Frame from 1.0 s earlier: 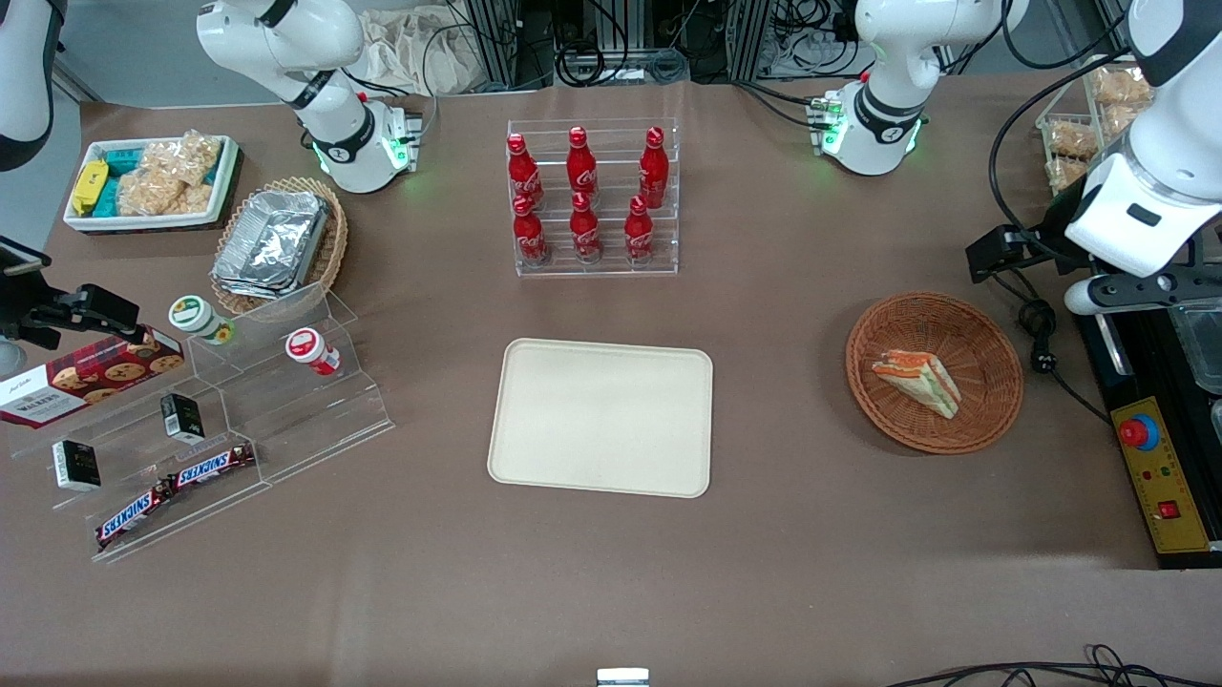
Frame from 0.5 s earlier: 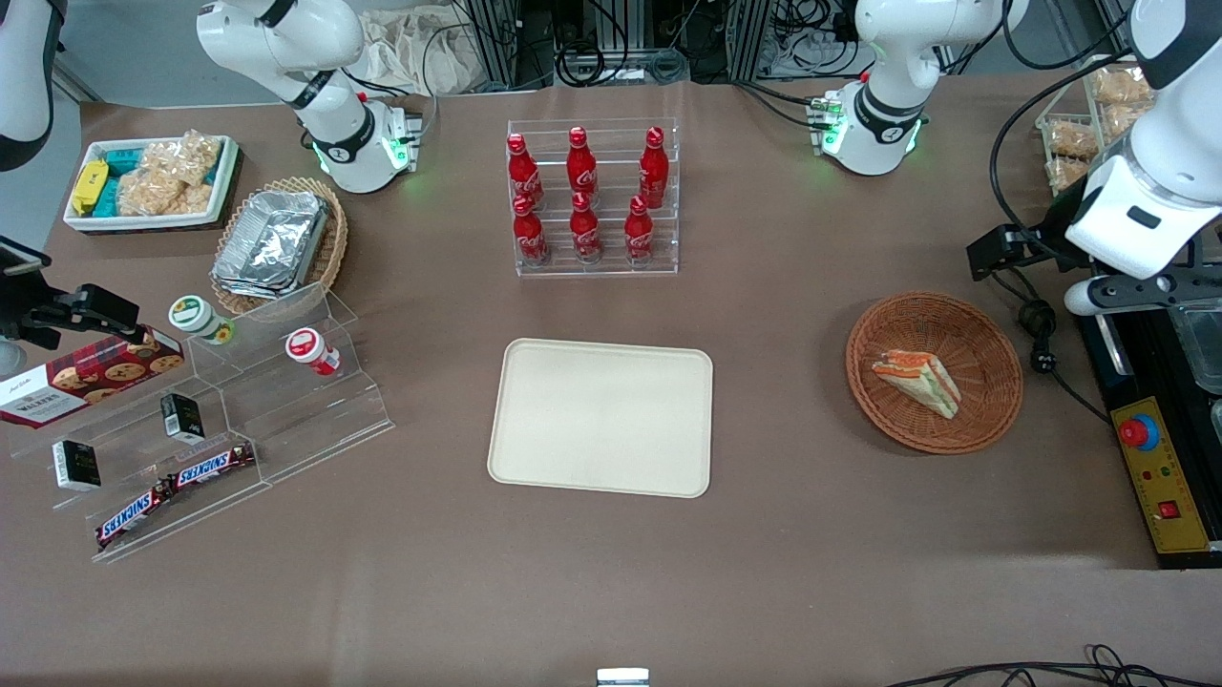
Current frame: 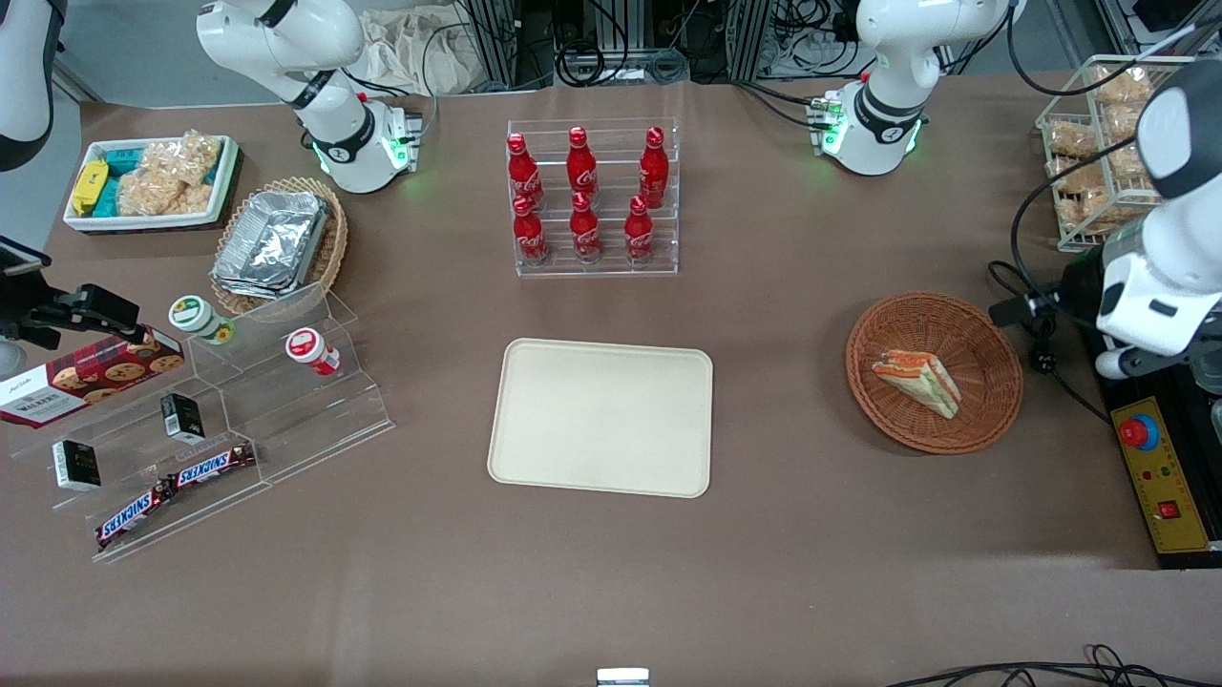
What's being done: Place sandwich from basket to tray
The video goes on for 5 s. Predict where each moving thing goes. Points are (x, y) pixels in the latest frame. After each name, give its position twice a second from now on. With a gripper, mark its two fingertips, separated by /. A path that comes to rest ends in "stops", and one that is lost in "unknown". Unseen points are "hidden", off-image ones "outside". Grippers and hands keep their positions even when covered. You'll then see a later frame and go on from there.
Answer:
wrapped triangular sandwich: (918, 380) (918, 380) (918, 380) (919, 380) (907, 382) (776, 380) (700, 408) (687, 416) stops
gripper: (998, 332)/(1059, 309) (949, 377)/(991, 345) (919, 395)/(950, 357) (915, 393)/(932, 372) (904, 383)/(915, 374) (751, 364)/(762, 361) (688, 399)/(699, 399) (669, 413)/(705, 414) (711, 422)/(769, 409) (786, 393)/(849, 379) (944, 315)/(1017, 313)

